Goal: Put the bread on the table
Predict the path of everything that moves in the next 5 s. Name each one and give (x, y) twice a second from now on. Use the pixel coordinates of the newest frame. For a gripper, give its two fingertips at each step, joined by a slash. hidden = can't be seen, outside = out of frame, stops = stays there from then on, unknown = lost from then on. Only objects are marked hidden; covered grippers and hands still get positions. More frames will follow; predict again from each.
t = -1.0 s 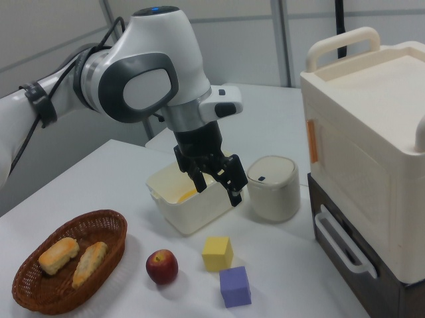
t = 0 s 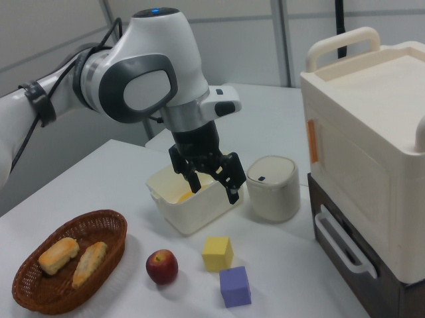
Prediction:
gripper: (233, 201)/(199, 191) (233, 201)/(199, 191) (233, 201)/(199, 191) (233, 201)/(199, 191) (233, 201)/(198, 192) (223, 205)/(189, 196) (176, 209)/(142, 202) (121, 214)/(85, 211) (88, 232)/(54, 227) (75, 244)/(47, 235) (70, 259)/(47, 251)

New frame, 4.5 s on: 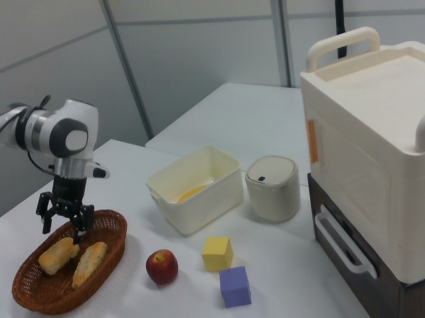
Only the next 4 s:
rectangular golden bread roll: (58, 256) (60, 256) (61, 256) (63, 252) (69, 232) (100, 227) (151, 236) (165, 274) (178, 313)
gripper: (75, 244)/(47, 234) (71, 259)/(47, 250) (68, 263)/(49, 256) (59, 258)/(57, 257) (52, 237)/(50, 236) (96, 223)/(94, 223) (150, 238)/(146, 237) (189, 236)/(160, 229) (222, 215)/(188, 208)

